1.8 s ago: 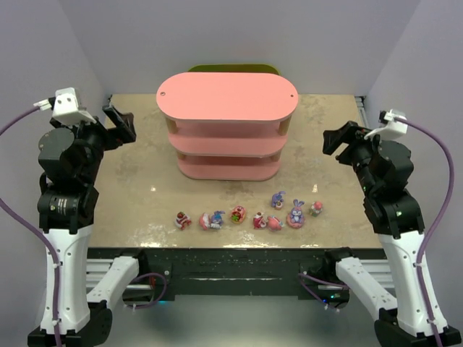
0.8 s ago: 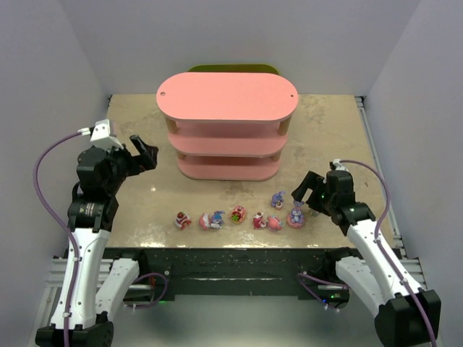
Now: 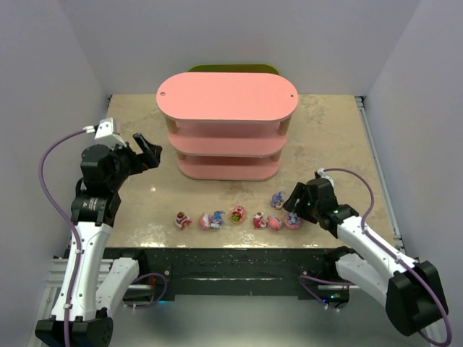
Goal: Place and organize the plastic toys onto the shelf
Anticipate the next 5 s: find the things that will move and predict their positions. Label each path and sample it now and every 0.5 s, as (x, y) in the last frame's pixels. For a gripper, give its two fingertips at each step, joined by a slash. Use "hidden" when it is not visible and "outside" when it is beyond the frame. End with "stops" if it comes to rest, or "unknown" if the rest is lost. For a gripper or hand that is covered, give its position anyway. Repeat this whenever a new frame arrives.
purple bunny on pink donut: (294, 216) (292, 216) (302, 191) (295, 139) (284, 103) (270, 98) stops
robot's right gripper: (284, 205)/(300, 212) (289, 208)/(296, 212) (299, 181)/(308, 185) (292, 121)/(302, 123) (277, 89)/(288, 88) (256, 88)/(266, 86) (261, 85)/(272, 85) (262, 87)/(277, 87) (256, 88)/(277, 88) (261, 86)/(284, 86) (283, 99)/(308, 99)

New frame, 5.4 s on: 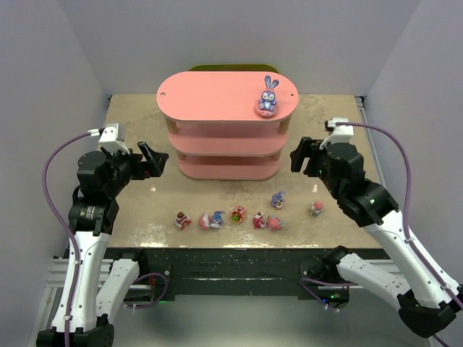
purple bunny with blue bow: (216, 220) (216, 220) (216, 220) (216, 220) (216, 220) (216, 220) hidden (223, 158) (236, 124) hidden hidden
robot's left gripper: (143, 155)/(167, 154) (156, 173)/(177, 173) (155, 173)/(176, 173) (154, 172)/(176, 172) stops
robot's right gripper: (292, 153)/(315, 153) (243, 207)/(261, 200) (213, 229)/(228, 224) (211, 221)/(226, 218) (210, 218)/(224, 215) (214, 215)/(222, 214) (210, 194)/(220, 192) (215, 156)/(226, 154) (235, 111)/(247, 111) (228, 101)/(240, 100) (223, 97)/(235, 96)

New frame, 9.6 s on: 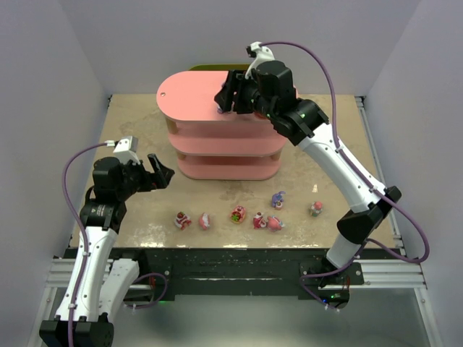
robot's left gripper: (150, 173)/(173, 171) (150, 173)/(173, 171) (150, 173)/(173, 171) (150, 173)/(173, 171) (150, 173)/(172, 171) (150, 173)/(172, 171) (150, 173)/(172, 171) (149, 173)/(172, 171) (150, 173)/(172, 171) (164, 169)/(183, 172) (188, 173)/(205, 176)
robot's right gripper: (216, 97)/(233, 97) (221, 95)/(232, 94) (222, 98)/(233, 99) (225, 94)/(235, 97) (224, 92)/(235, 96) (221, 91)/(238, 96) (220, 91)/(236, 94) (218, 89)/(236, 93) (237, 89)/(257, 92) (283, 151)/(302, 154) (273, 193)/(295, 193)

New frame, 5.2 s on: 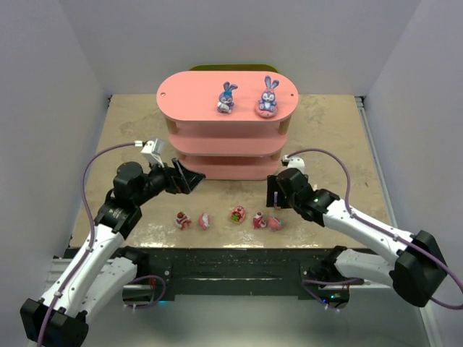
small purple bunny with cake: (278, 200) (276, 201) (273, 199) (265, 188) (267, 190) (270, 192) (272, 192) (271, 193) (256, 184) (221, 162) (186, 107)
robot's left gripper: (186, 172)/(204, 175) (181, 173)/(200, 176) (178, 176)/(198, 177) (195, 180)/(212, 186) (235, 191)/(253, 204) (258, 185)/(272, 198) (267, 179)/(280, 191) (273, 180)/(281, 186) (259, 190)/(266, 197) (222, 154)/(230, 162) (180, 91)/(189, 98)
robot's right gripper: (268, 197)/(290, 196) (264, 193)/(282, 192) (272, 192)/(275, 192) (264, 176)/(268, 177) (265, 176)/(269, 177) (270, 179)/(274, 180) (272, 180)/(276, 181) (273, 177)/(278, 178) (272, 166)/(286, 169) (278, 160)/(293, 162) (273, 159)/(289, 162)

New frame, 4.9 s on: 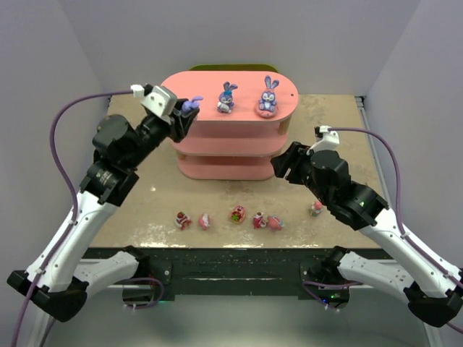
small purple bunny with cake: (190, 108) (172, 101) (178, 107) (178, 105) (179, 102) (181, 100) (183, 97) stops
robot's left gripper: (188, 100)/(198, 107) (174, 92)/(178, 100) (184, 100)/(185, 108) (186, 98)/(184, 100) (185, 100)/(184, 102) (185, 97)/(184, 101) (189, 91)/(188, 98) (190, 91)/(190, 98) (191, 91)/(190, 99) (191, 87)/(190, 102) (190, 81)/(188, 100)

